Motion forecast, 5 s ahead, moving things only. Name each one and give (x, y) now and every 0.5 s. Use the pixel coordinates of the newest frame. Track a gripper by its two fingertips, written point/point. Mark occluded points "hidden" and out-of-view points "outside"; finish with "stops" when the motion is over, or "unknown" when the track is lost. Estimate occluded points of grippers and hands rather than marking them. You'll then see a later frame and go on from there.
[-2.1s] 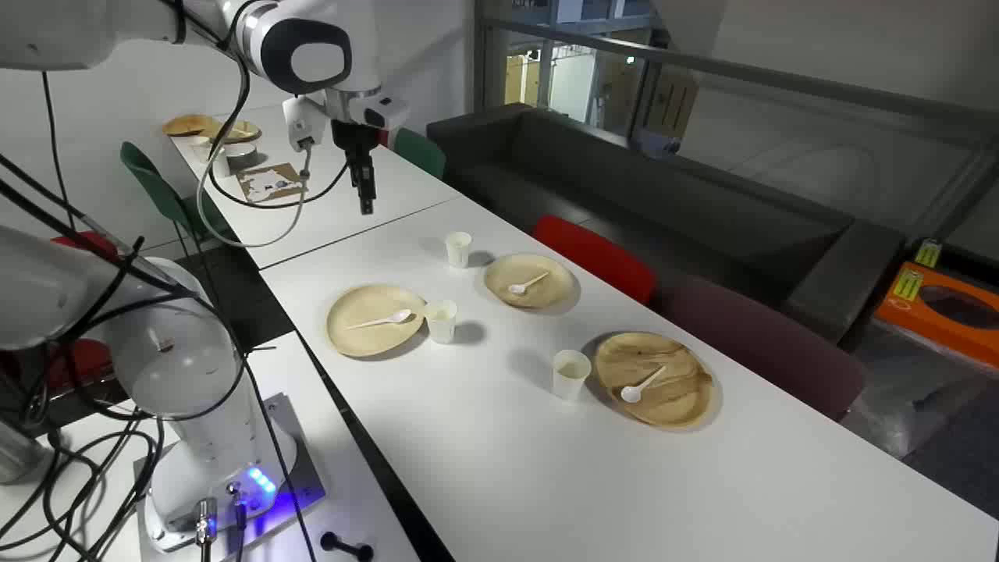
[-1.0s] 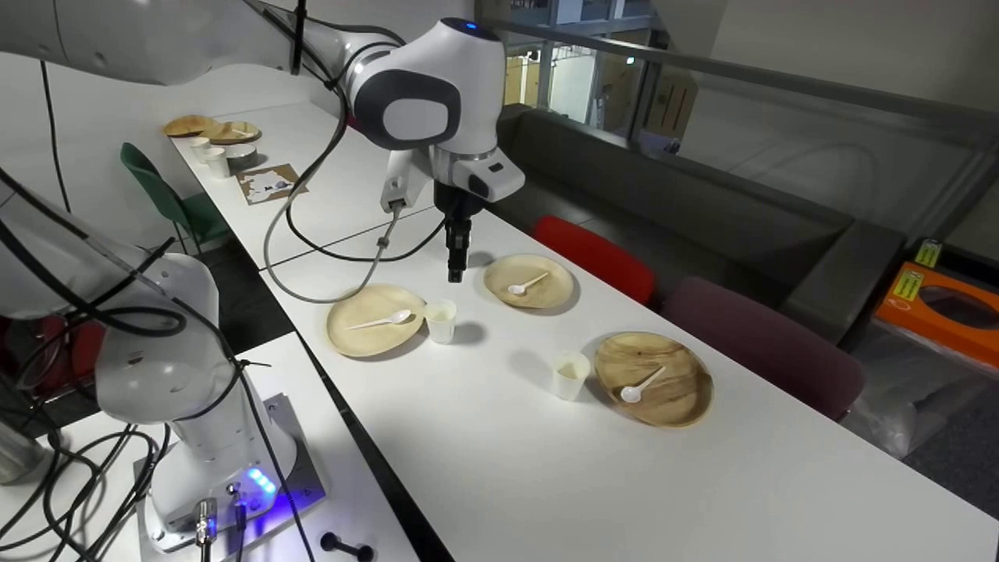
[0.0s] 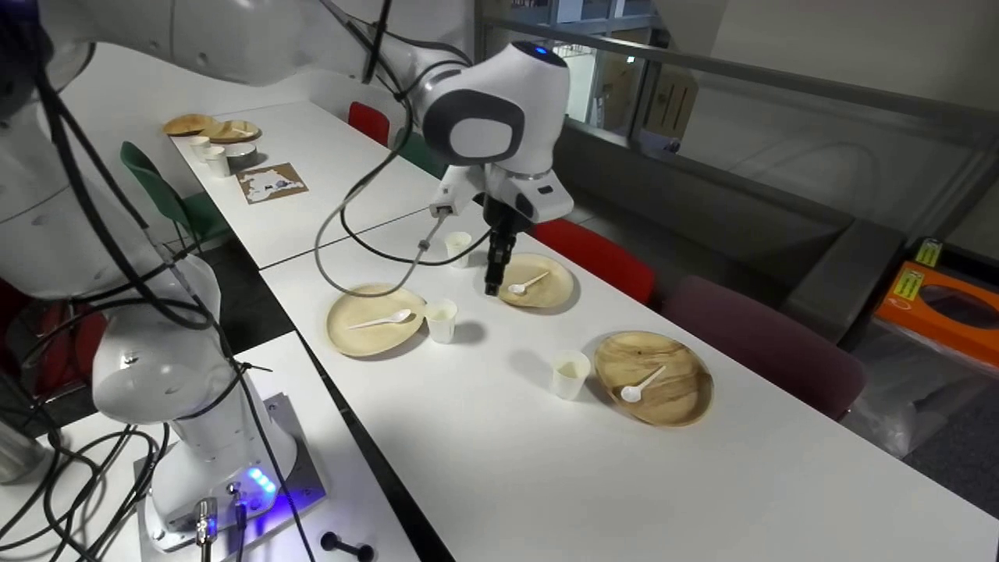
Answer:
white paper cup: (570, 375) (570, 375) (570, 375) (570, 375) (570, 375) (570, 375) (571, 377) (564, 377) (551, 377) (548, 389) (550, 405)
gripper: (493, 295)/(499, 262) (563, 338)/(572, 306) (578, 369)/(587, 342) (569, 393)/(579, 366) (568, 396)/(577, 369) (565, 392)/(572, 372) (567, 387)/(568, 384) (572, 377)/(572, 376) (533, 378)/(534, 377) (536, 388)/(536, 386) (538, 417)/(538, 415)

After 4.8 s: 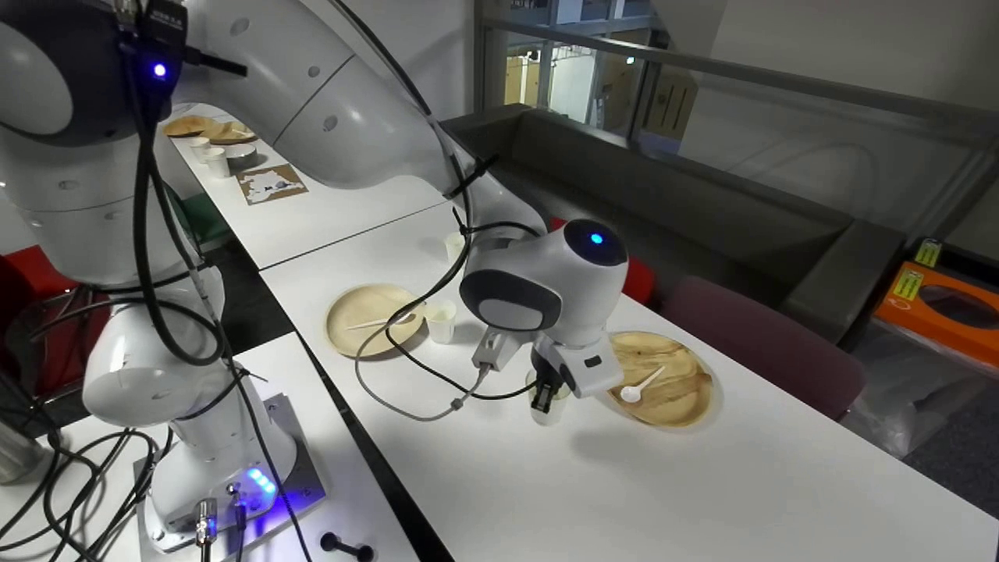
white paper cup: (546, 397) (555, 417) (564, 437) (570, 451) stops
gripper: (543, 405)/(543, 404) (539, 443)/(540, 441) (557, 467)/(560, 463) (561, 476)/(575, 448) (543, 412)/(555, 368) (486, 332)/(481, 300) (484, 326)/(466, 306) (483, 330)/(465, 310) (476, 339)/(458, 319) (462, 335)/(442, 317) (453, 336)/(432, 318)

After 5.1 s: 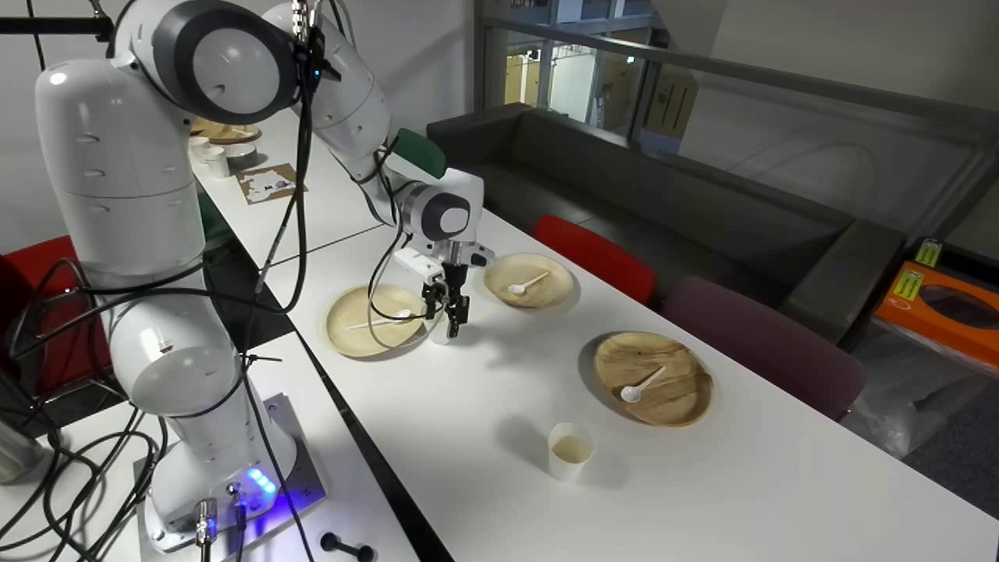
white paper cup: (570, 451) (570, 451) (570, 451) (570, 451) (570, 451) (570, 451) (570, 451) (570, 453) (570, 463) (570, 473) (570, 478)
white paper cup: (442, 322) (437, 326) (466, 351) (485, 365) (501, 373) (525, 366) (539, 380) (562, 402) (573, 408) (584, 414) (581, 405)
gripper: (452, 337)/(431, 320) (449, 345)/(436, 334) (474, 353)/(473, 351) (491, 392)/(490, 391) (498, 382)/(498, 380) (519, 374)/(519, 372) (524, 386)/(525, 385) (555, 414)/(557, 412) (569, 420)/(570, 418) (572, 426)/(574, 424) (573, 432)/(574, 431)

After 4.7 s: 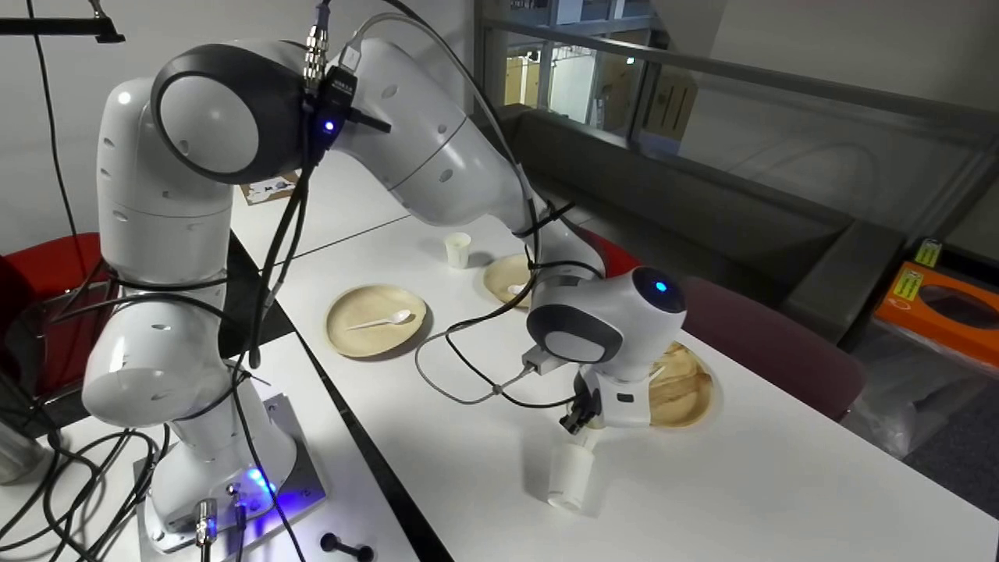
white paper cup: (589, 417) (575, 394) (547, 371) (526, 360) stops
gripper: (573, 431)/(574, 430) (570, 416)/(571, 415) (535, 366)/(536, 365) (516, 367)/(516, 366) (515, 374)/(521, 362) (527, 385)/(540, 353) (531, 435)/(549, 406) (538, 427)/(564, 416) (538, 426)/(561, 427) (552, 461)/(575, 465) (555, 475)/(573, 477)

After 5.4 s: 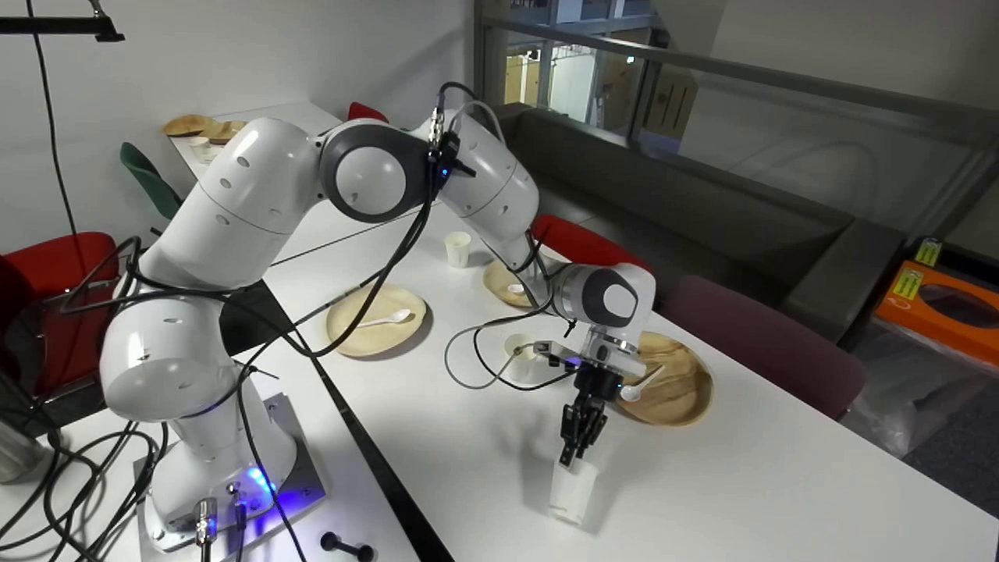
white paper cup: (571, 489) (567, 473) (562, 453) (556, 433) (551, 414) (548, 401) (545, 390) (561, 406) (569, 413) stops
gripper: (566, 469)/(574, 468) (567, 446)/(568, 446) (555, 425)/(556, 425) (540, 408)/(541, 408) (537, 402)/(538, 402) (534, 393)/(535, 393) (528, 393)/(529, 392) (543, 413)/(544, 413) (551, 412)/(552, 411) (541, 410)/(555, 401) (530, 408)/(564, 385)

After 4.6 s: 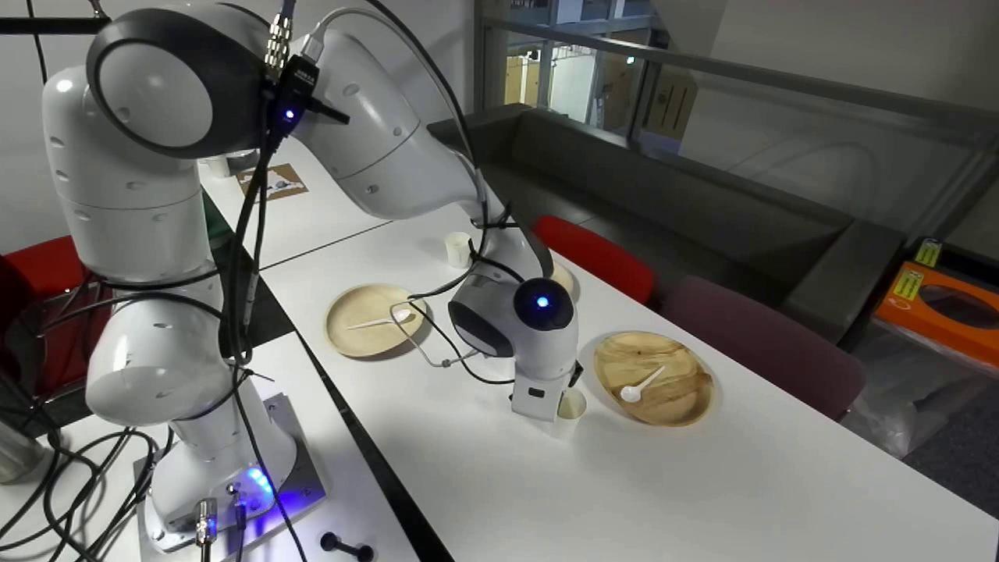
white paper cup: hidden (523, 359) (523, 359) (523, 359) (523, 359) (521, 358) (513, 356) (520, 357) (534, 351) (545, 344) (548, 349)
gripper: (538, 410)/(557, 399) (528, 405)/(564, 379) (510, 376)/(539, 347) (495, 359)/(518, 329) (491, 369)/(513, 340) (493, 369)/(507, 349) (500, 363)/(502, 361) (505, 361)/(506, 361) (525, 354)/(526, 353) (531, 343)/(532, 342) (533, 350)/(534, 349)

